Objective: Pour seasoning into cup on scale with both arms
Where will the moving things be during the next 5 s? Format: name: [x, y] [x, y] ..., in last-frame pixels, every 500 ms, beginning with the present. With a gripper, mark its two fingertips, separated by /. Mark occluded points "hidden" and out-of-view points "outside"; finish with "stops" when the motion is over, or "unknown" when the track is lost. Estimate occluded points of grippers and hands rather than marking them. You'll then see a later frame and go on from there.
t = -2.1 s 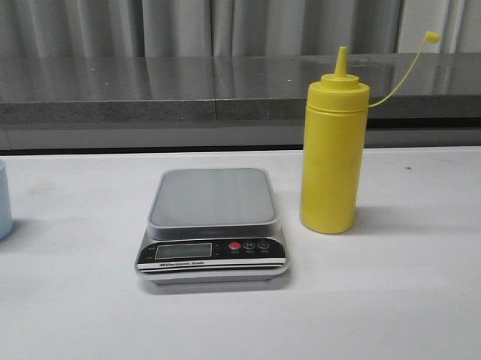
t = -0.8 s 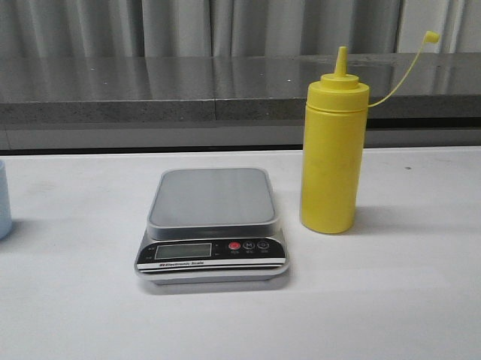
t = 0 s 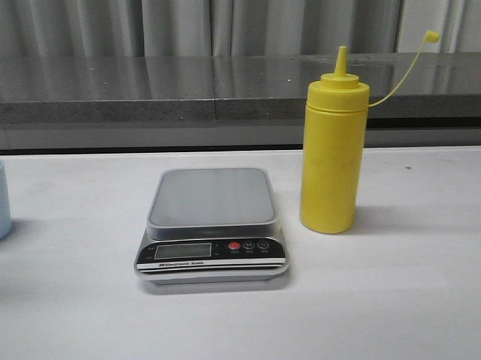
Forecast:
light blue cup: [0, 196] [0, 196] [0, 196] [0, 189] [0, 181] [0, 173] [84, 146] [168, 119] [208, 146] [207, 162] [206, 161]
robot's left gripper: outside outside outside outside outside outside [20, 87]/[23, 87] [142, 97]/[144, 97] [187, 129]/[189, 130] [185, 142]/[188, 143] [175, 146]/[196, 149]

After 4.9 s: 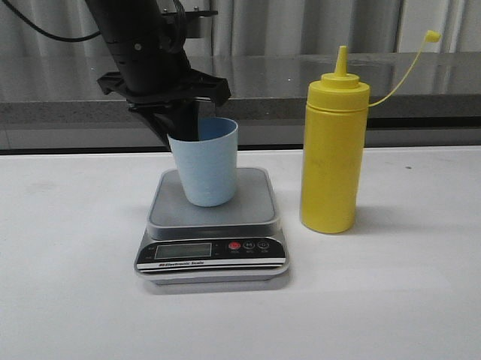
robot's left gripper: [181, 144]/[192, 145] [166, 130]/[207, 135] [102, 35]/[148, 33] outside outside stops

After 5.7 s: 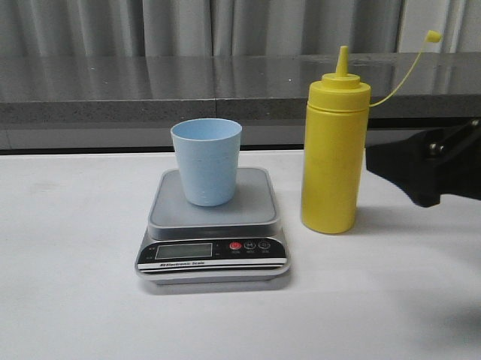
yellow squeeze bottle: [334, 150] [334, 150] [329, 148] [330, 147] [321, 132] [309, 113] [308, 98] [309, 90] [306, 86] [305, 84] [314, 78]
robot's right gripper: [390, 157]/[441, 145] [348, 165]/[392, 153] [309, 149]/[350, 135] [303, 135]/[342, 122] [305, 126]/[337, 116] [286, 111]/[306, 80] [282, 118]/[283, 76] [288, 107]/[276, 63] [285, 111]/[266, 70] [287, 110]/[268, 69] [283, 109]/[274, 65]

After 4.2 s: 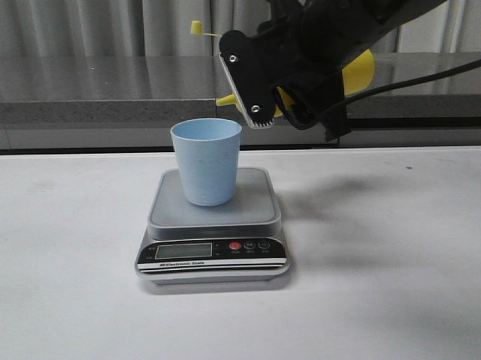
yellow squeeze bottle: [304, 84] [306, 84] [323, 71] [343, 54] [359, 67] [374, 87] [359, 131] [354, 144] [357, 145] stops
robot's right gripper: [287, 110]/[267, 69] [285, 111]/[269, 69] [288, 92]/[290, 47] [308, 33]/[338, 3] [330, 57]/[368, 42] [351, 67]/[393, 59] [335, 115]/[373, 106] [329, 129]/[366, 120] [321, 134]/[368, 121] [332, 143]/[380, 130] [387, 105]/[445, 94]

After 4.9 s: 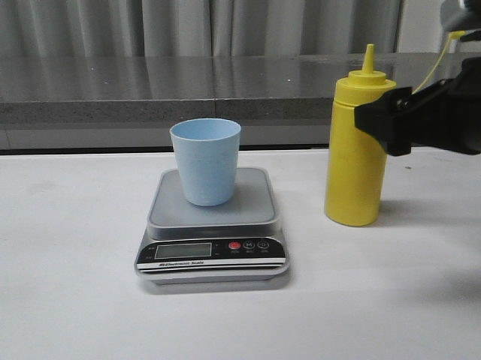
robot's right gripper: [372, 115]/[428, 103] [479, 42]/outside outside stops

